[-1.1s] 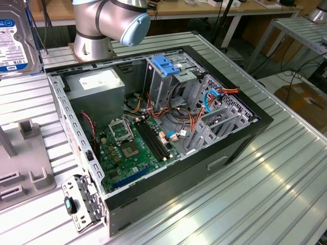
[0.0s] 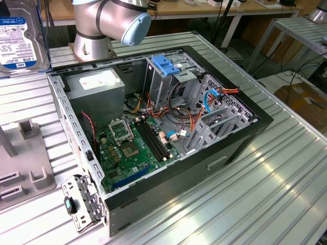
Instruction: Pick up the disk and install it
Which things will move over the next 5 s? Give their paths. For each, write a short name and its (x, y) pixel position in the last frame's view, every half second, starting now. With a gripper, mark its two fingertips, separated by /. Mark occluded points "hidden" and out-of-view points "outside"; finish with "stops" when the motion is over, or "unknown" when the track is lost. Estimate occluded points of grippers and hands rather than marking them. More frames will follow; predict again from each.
hard disk in blue caddy: (18, 35) (31, 34) (43, 33) (56, 31) (69, 30) (82, 29) (96, 28) (109, 27) (120, 27) (130, 26) (141, 25)
gripper: outside/(1, 19) (18, 10)/(21, 17) (32, 9)/(35, 16) (51, 8)/(55, 15) (66, 7)/(70, 14) (82, 6)/(86, 13) (93, 6)/(98, 12) (106, 5)/(111, 11) (120, 4)/(125, 10) (131, 4)/(136, 10) (141, 4)/(147, 9)

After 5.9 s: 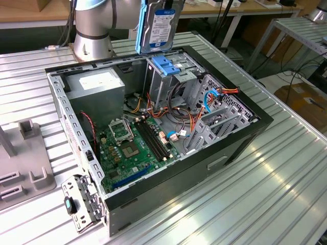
hard disk in blue caddy: (159, 23) (165, 23) (171, 22) (174, 22) (175, 23) (177, 24) (179, 26) (181, 28) (183, 29) (185, 31) (188, 33)
gripper: (158, 3)/(164, 8) (168, 2)/(174, 7) (175, 2)/(181, 7) (175, 2)/(181, 7) (176, 3)/(182, 8) (178, 4)/(184, 9) (180, 6)/(186, 11) (183, 8)/(189, 13) (186, 9)/(192, 15) (188, 11)/(194, 16) (191, 13)/(197, 19)

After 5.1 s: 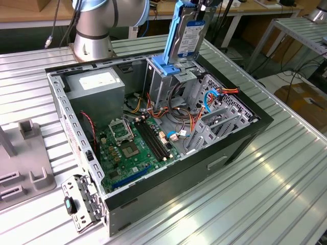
hard disk in blue caddy: (189, 33) (191, 36) (194, 38) (197, 41) (200, 43) (202, 46) (203, 46) stops
gripper: (192, 13)/(198, 19) (194, 15)/(201, 21) (197, 17)/(204, 23) (200, 20)/(207, 26) (206, 24)/(213, 30) (209, 26)/(216, 32) stops

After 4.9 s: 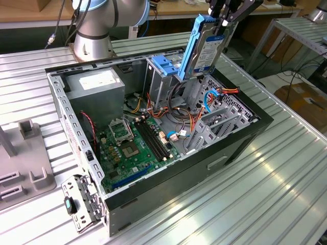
hard disk in blue caddy: (204, 47) (205, 48) (206, 49) (206, 49) (206, 50) (207, 50) (208, 50) (208, 51) (211, 53) (213, 55) (216, 58)
gripper: (211, 27)/(218, 33) (211, 27)/(218, 34) (211, 28)/(218, 34) (212, 28)/(219, 35) (213, 29)/(220, 36) (213, 29)/(220, 36) (214, 30)/(221, 36) (215, 31)/(222, 37) (217, 32)/(224, 39) (220, 35)/(228, 41) (224, 38)/(232, 44)

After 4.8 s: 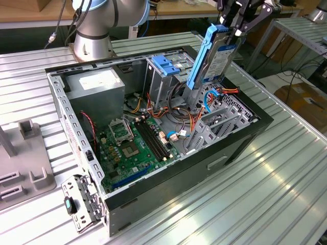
hard disk in blue caddy: (215, 57) (217, 60) (219, 60) (220, 59) (221, 58) (222, 57) (223, 58) (227, 61) (231, 66) (236, 70) (238, 74)
gripper: (222, 36)/(230, 43) (225, 39)/(233, 46) (227, 39)/(234, 46) (228, 38)/(236, 45) (229, 35)/(238, 42) (230, 35)/(238, 41) (231, 35)/(239, 42) (234, 38)/(243, 45) (240, 43)/(249, 50) (245, 46)/(254, 54) (249, 50)/(258, 58)

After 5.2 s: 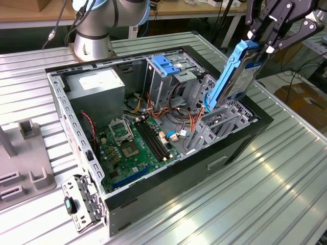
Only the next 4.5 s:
hard disk in blue caddy: (239, 75) (239, 78) (238, 80) (237, 83) (235, 87) (235, 90) (234, 93) stops
gripper: (249, 52)/(258, 59) (248, 53)/(258, 61) (250, 57)/(259, 65) (248, 61)/(257, 69) (245, 64)/(254, 72) (245, 66)/(254, 74) (245, 69)/(254, 77) (244, 70)/(253, 78) stops

